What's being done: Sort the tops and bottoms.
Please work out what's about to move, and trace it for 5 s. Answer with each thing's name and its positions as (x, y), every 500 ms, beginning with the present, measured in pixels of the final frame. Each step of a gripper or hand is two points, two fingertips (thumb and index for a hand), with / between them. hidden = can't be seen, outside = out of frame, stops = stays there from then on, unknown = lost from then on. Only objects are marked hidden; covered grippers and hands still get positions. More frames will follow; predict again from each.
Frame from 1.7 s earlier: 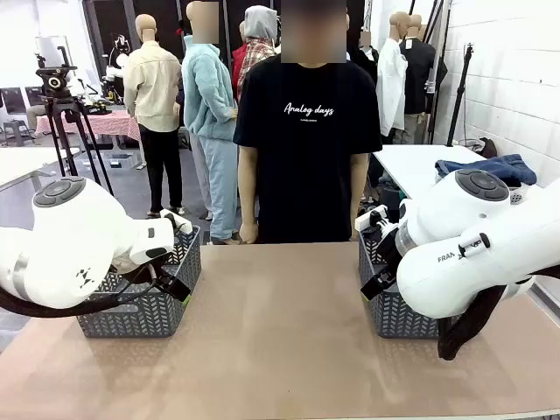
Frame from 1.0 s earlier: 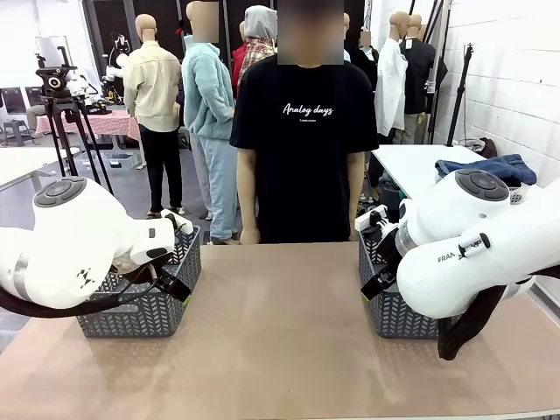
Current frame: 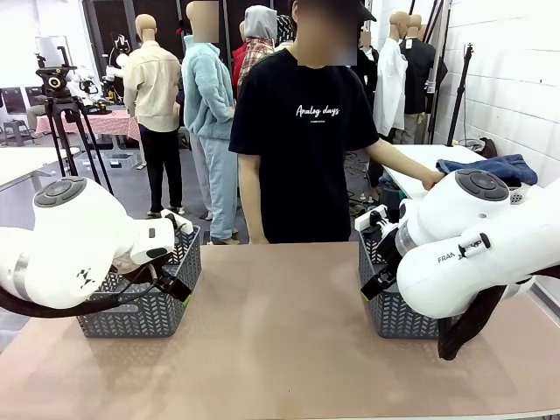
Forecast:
translucent white plastic basket: (487, 186) (437, 185) (387, 183) (336, 182) (282, 182) (256, 178) (268, 236) (275, 281) (266, 269) (256, 257) (258, 142)
blue denim garment: (487, 171) (439, 167) (390, 164) (338, 161) (283, 159) (285, 171) (288, 243) (290, 300) stops
black garment: hidden hidden hidden hidden (271, 184) (255, 178) (267, 234) (276, 278) stops
hand on the left: (267, 251)/(260, 260) (285, 223)/(288, 236) (304, 195)/(316, 211) (292, 172)/(310, 190) (236, 158)/(252, 174) (222, 157)/(235, 182) (259, 196)/(262, 212) (284, 223)/(280, 232) (267, 204)/(261, 213) (249, 185)/(242, 195) (237, 97)/(232, 111)
hand on the right: (440, 178)/(451, 188) (419, 171)/(425, 185) (398, 164)/(400, 181) (367, 150)/(366, 168) (322, 125)/(318, 139) (291, 140)/(285, 153) (292, 193)/(290, 209) (293, 235)/(293, 252) (295, 229)/(293, 246) (296, 223)/(293, 239) (319, 214)/(324, 219)
robot's left gripper: (185, 301)/(158, 283) (185, 301)/(158, 283) (185, 301)/(158, 283) (186, 300)/(158, 283) (176, 274)/(148, 257) (155, 239)/(126, 220) (146, 223)/(116, 205) stops
robot's right gripper: (393, 278)/(366, 297) (393, 278)/(366, 297) (393, 278)/(366, 297) (392, 276)/(365, 295) (391, 235)/(361, 255) (412, 176)/(377, 195) (421, 185)/(385, 202) (424, 190)/(388, 206) stops

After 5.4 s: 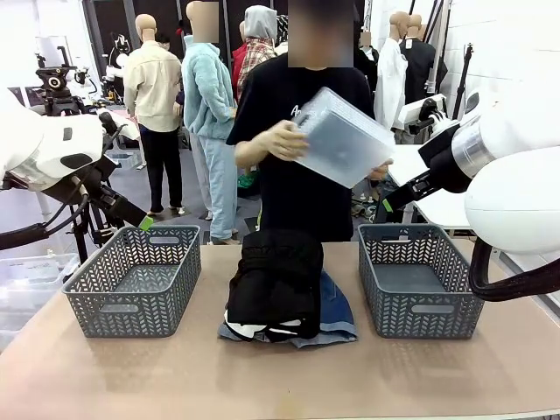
hand on the left: (297, 126)/(308, 137) (321, 169)/(331, 181) (319, 212)/(325, 223) (261, 239)/(256, 250) (260, 240)/(254, 250) (259, 240)/(253, 251) (260, 240)/(254, 250) (262, 240)/(256, 251) (261, 241)/(255, 251) outside outside
hand on the right: (385, 157)/(392, 162) (415, 168)/(426, 174) (437, 177)/(449, 186) (388, 202)/(396, 211) (368, 233)/(374, 242) (361, 232)/(365, 242) (364, 235)/(367, 245) (369, 236)/(373, 247) (363, 236)/(367, 247) outside outside
robot's left gripper: (147, 225)/(117, 206) (147, 225)/(117, 206) (147, 225)/(117, 206) (147, 225)/(117, 206) (147, 225)/(117, 206) (147, 225)/(117, 206) (147, 225)/(117, 206) (147, 225)/(117, 206) (147, 225)/(117, 206) (147, 226)/(118, 207) (197, 234)/(172, 216)

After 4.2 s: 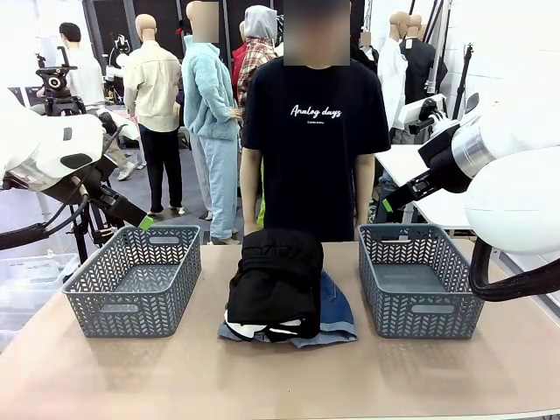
robot's left gripper: (147, 225)/(117, 206) (160, 232)/(132, 213) (218, 230)/(194, 213) (237, 228)/(214, 212) (249, 221)/(225, 206) (276, 231)/(251, 220) (280, 235)/(254, 226) (287, 245)/(260, 236) (286, 249)/(264, 242) (279, 249)/(269, 247) (275, 248)/(274, 248)

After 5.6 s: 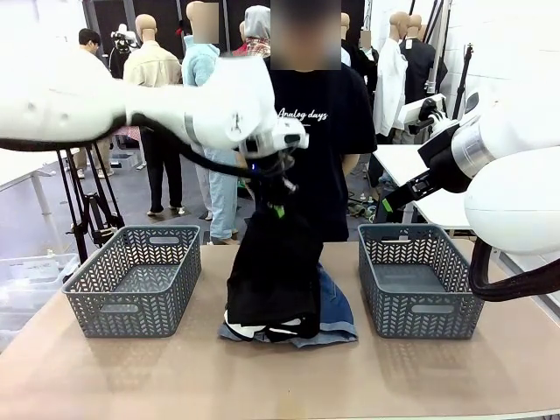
black garment: (275, 269) (261, 235) (258, 229) (262, 197) (258, 176) stops
hand on the right: outside outside outside outside outside outside outside (382, 237)/(388, 247) (382, 234)/(388, 243) (400, 180)/(412, 187) (406, 177)/(414, 194)
robot's left gripper: (280, 219)/(279, 219) (263, 161)/(262, 161) (260, 159)/(259, 159) (257, 120)/(256, 119) (253, 87)/(252, 86) stops

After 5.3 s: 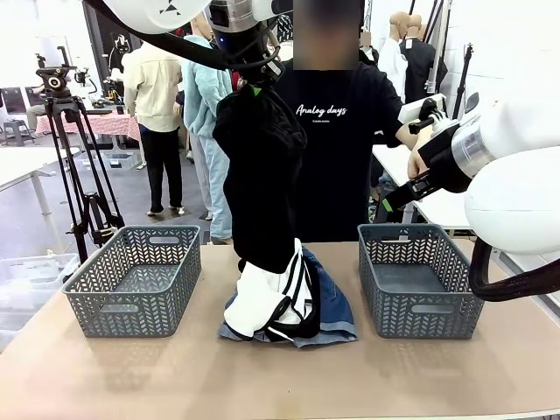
black garment: (261, 178) (261, 178) (261, 178) (261, 178) (289, 177) (335, 170) (343, 172) (371, 169) (411, 175) (407, 203) (404, 231)
hand on the right: (410, 175)/(416, 198) (410, 176)/(415, 199) (408, 173)/(415, 197) (408, 172)/(416, 196) (411, 170)/(418, 193) (416, 167)/(422, 191) (418, 168)/(423, 192) (417, 168)/(422, 192) (414, 178)/(419, 201) (393, 204)/(397, 221) (372, 229)/(375, 241)
robot's left gripper: (255, 90)/(255, 89) (255, 90)/(255, 89) (255, 90)/(255, 89) (255, 89)/(255, 89) (284, 94)/(283, 94) (343, 89)/(342, 88) (338, 94)/(337, 94) (378, 90)/(377, 90) (422, 84)/(421, 84) (418, 154)/(417, 154) (405, 180)/(404, 180)
robot's right gripper: (423, 189)/(387, 205) (423, 189)/(387, 205) (428, 187)/(391, 203) (523, 155)/(471, 163) (547, 148)/(490, 155) stops

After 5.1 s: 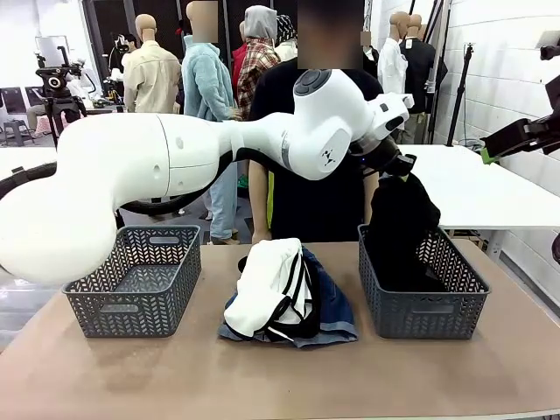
black garment: (403, 236) (404, 256) (405, 268) stops
robot's left gripper: (406, 178)/(405, 178) (407, 216)/(406, 216) (405, 252)/(404, 252) (413, 251)/(401, 250) (421, 246)/(393, 245) (422, 246)/(390, 245) (422, 246)/(390, 245) (405, 241)/(373, 235) (369, 225)/(333, 214) (288, 236)/(246, 230) (247, 229)/(201, 224)

